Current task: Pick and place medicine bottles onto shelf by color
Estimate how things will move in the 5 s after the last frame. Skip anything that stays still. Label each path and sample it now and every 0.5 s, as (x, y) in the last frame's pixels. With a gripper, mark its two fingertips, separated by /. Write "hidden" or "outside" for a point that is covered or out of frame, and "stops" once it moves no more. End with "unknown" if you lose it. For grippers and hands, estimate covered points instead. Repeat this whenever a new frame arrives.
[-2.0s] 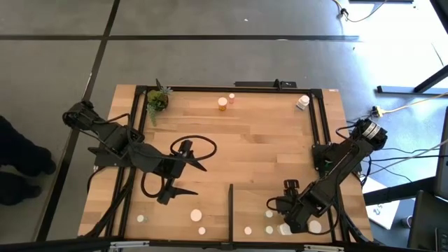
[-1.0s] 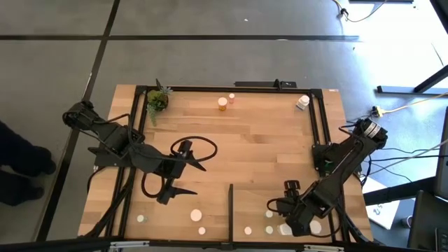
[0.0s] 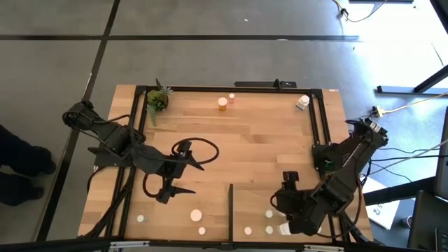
robot's left gripper: (203, 170)/(196, 191) (204, 156)/(199, 176) (199, 139)/(196, 158) (194, 137)/(193, 155) (191, 161)/(188, 178) (190, 187)/(181, 204) (195, 202)/(186, 218) (201, 207)/(192, 223) stops
robot's right gripper: (277, 209)/(276, 194) (267, 181)/(268, 167) (271, 150)/(274, 137) (282, 135)/(288, 124) (281, 140)/(287, 129) (276, 145)/(279, 133) (271, 147)/(274, 134) stops

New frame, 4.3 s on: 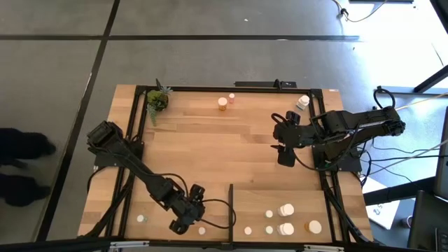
robot's left gripper: (202, 207)/(194, 223) (202, 207)/(195, 222) (203, 206)/(195, 221) (203, 205)/(196, 220) (203, 205)/(196, 221) (204, 203)/(197, 219) (202, 205)/(196, 219) (201, 206)/(198, 216) (201, 206)/(198, 215) (200, 206)/(198, 215) (198, 200)/(197, 209)

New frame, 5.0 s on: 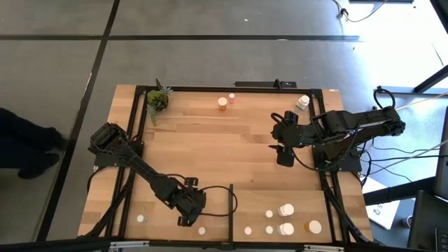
orange pill bottle with white cap: hidden hidden hidden (227, 142) (236, 138) hidden hidden hidden hidden hidden hidden
robot's left gripper: (198, 200)/(197, 209) (201, 190)/(201, 199) (210, 167)/(211, 175) (226, 137)/(228, 146) (235, 128)/(237, 137) (237, 139)/(237, 147) (235, 145)/(235, 152) (234, 145)/(235, 152) (233, 145)/(234, 152) stops

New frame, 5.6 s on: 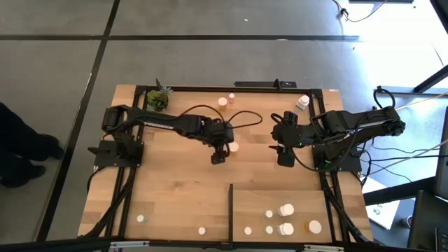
robot's left gripper: (225, 139)/(227, 154) (210, 145)/(213, 162) (200, 152)/(204, 170) (192, 144)/(198, 161) (180, 127)/(188, 143) (175, 116)/(183, 133) (191, 116)/(194, 134) (190, 110)/(193, 128) stops
robot's right gripper: (269, 147)/(271, 135) (269, 147)/(271, 135) (266, 147)/(268, 134) (263, 145)/(265, 133) (249, 154)/(247, 142) (238, 148)/(236, 137) (235, 150)/(234, 139) stops

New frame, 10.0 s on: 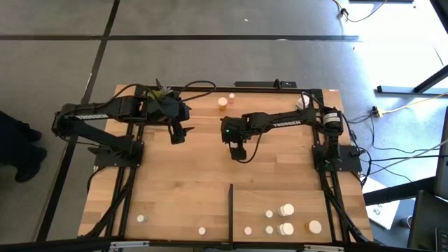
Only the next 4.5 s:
orange pill bottle with white cap: (233, 146) (233, 145) (233, 145) hidden hidden hidden hidden hidden hidden (309, 201)
robot's left gripper: (191, 110)/(194, 127) (191, 110)/(194, 127) (191, 110)/(194, 127) (191, 110)/(194, 127) (193, 113)/(196, 131) (195, 121)/(195, 139) (204, 134)/(201, 153) (217, 154)/(211, 172) (220, 171)/(210, 190) (219, 172)/(210, 191)
robot's right gripper: (231, 151)/(231, 137) (230, 151)/(230, 139) (230, 149)/(230, 141) (233, 152)/(232, 143) (249, 152)/(248, 142) (266, 154)/(268, 143) (289, 167)/(292, 156) (302, 182)/(307, 172) (310, 194)/(315, 184) (305, 207)/(310, 198)

